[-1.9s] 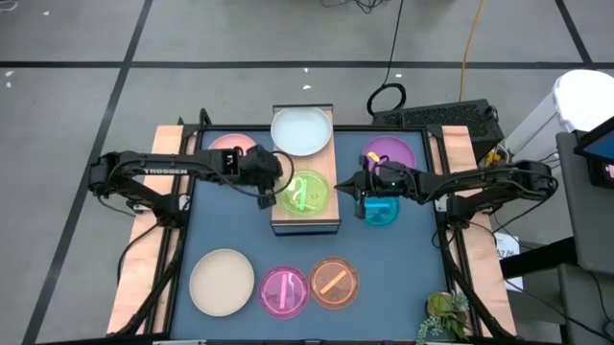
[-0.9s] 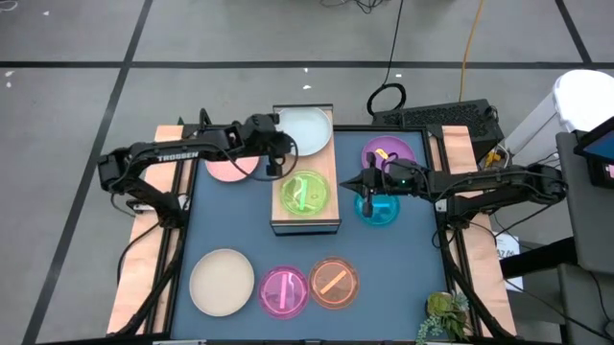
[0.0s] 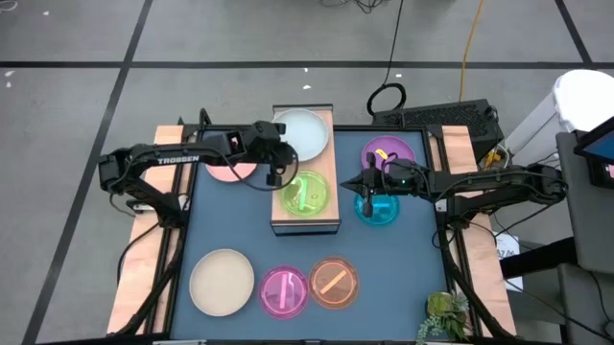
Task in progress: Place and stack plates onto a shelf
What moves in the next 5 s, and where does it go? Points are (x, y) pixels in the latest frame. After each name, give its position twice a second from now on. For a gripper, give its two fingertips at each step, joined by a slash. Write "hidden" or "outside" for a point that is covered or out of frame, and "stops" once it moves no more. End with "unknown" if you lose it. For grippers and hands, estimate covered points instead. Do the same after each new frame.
robot's left gripper: (297, 155)/(296, 158) (284, 137)/(285, 140) (257, 131)/(258, 134) (263, 134)/(264, 136) (269, 138)/(270, 140) (267, 141)/(268, 143) (262, 161)/(262, 164) (258, 193)/(258, 196) (258, 212)/(258, 215) (257, 221)/(257, 224) (261, 222)/(261, 225)
robot's right gripper: (340, 184)/(340, 184) (340, 184)/(340, 184) (340, 185)/(340, 185) (340, 184)/(340, 184) (340, 184)/(340, 184) (347, 175)/(347, 175) (360, 186)/(360, 185) (376, 223)/(376, 223) (375, 232)/(376, 223) (379, 230)/(380, 223) (381, 223)/(381, 223)

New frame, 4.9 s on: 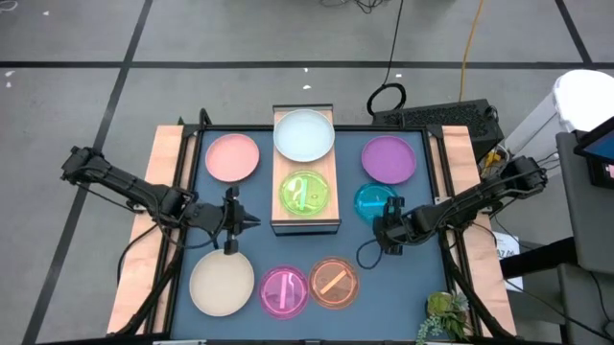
translucent blue plate: (377, 204) (378, 203) (377, 204) (375, 197) (374, 191) (365, 187) (345, 185) (323, 184) (308, 186) (306, 186) (303, 187)
robot's right gripper: (381, 224)/(381, 223) (380, 224)/(380, 224) (376, 223)/(376, 223) (376, 217)/(376, 217) (377, 211)/(377, 211) (370, 208)/(370, 208) (355, 208)/(355, 208) (333, 207)/(333, 207) (323, 205)/(323, 205) (316, 207)/(316, 207) (316, 205)/(316, 205)

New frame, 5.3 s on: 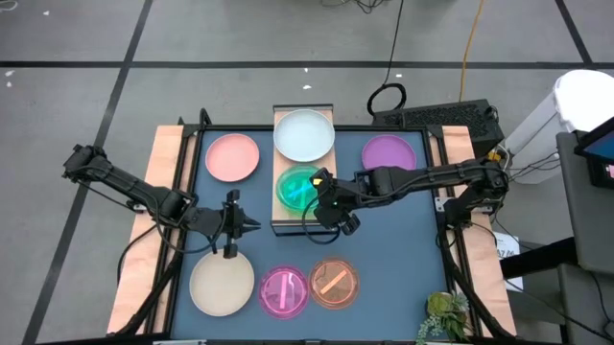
robot's left gripper: (260, 225)/(260, 228) (260, 225)/(260, 228) (260, 225)/(260, 228) (260, 225)/(260, 228) (259, 231)/(259, 234) (240, 253)/(240, 256) (236, 244)/(235, 257) (232, 246)/(231, 255) (228, 250)/(228, 254) (231, 257)/(231, 258) (232, 254)/(232, 254)
robot's right gripper: (317, 205)/(317, 205) (317, 205)/(317, 205) (318, 208)/(318, 208) (318, 207)/(316, 203) (328, 220)/(326, 211) (337, 258)/(335, 249) (343, 263)/(340, 255) (343, 263)/(340, 255) (343, 263)/(340, 255) (339, 265)/(337, 256) (336, 265)/(333, 257)

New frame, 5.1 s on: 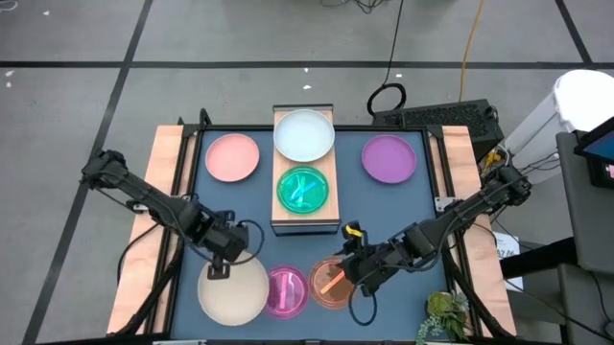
beige plate: (233, 287) (264, 225) (290, 155) (307, 114) (305, 96) (305, 111) (304, 121) (303, 124) (303, 125) (303, 132) (304, 136)
robot's left gripper: (235, 252)/(235, 252) (260, 200)/(260, 201) (268, 126)/(269, 127) (281, 93)/(282, 93) (276, 80)/(276, 80) (277, 97)/(277, 97) (278, 106)/(279, 106) stops

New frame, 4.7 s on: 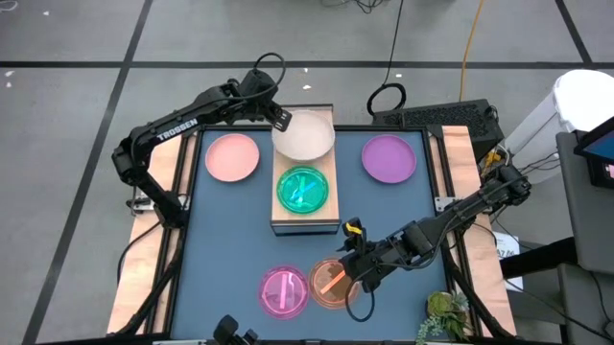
robot's left gripper: (275, 107)/(278, 109) (280, 114)/(283, 117) (275, 143)/(277, 147) (258, 165)/(260, 169) (260, 173)/(261, 177) (260, 189)/(261, 194) stops
robot's right gripper: (338, 259)/(336, 251) (339, 259)/(337, 251) (342, 258)/(340, 249) (345, 267)/(343, 258) (355, 293)/(352, 284) (360, 304)/(357, 296) (358, 300)/(354, 294) (354, 298)/(352, 296) stops

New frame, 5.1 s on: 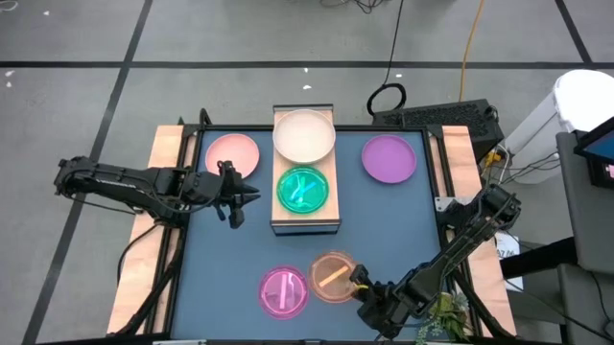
translucent orange plate: (334, 276) (331, 274) (328, 264) (323, 242) (319, 225) (315, 209) (310, 196) (306, 190) stops
robot's left gripper: (259, 191)/(260, 196) (259, 191)/(260, 196) (260, 198)/(261, 203) (262, 202)/(263, 207) stops
robot's right gripper: (351, 295)/(351, 295) (351, 291)/(351, 291) (349, 281)/(349, 281) (343, 260)/(343, 260) (336, 243)/(336, 243) (335, 222)/(335, 222) (329, 211)/(329, 211) (325, 202)/(325, 202) stops

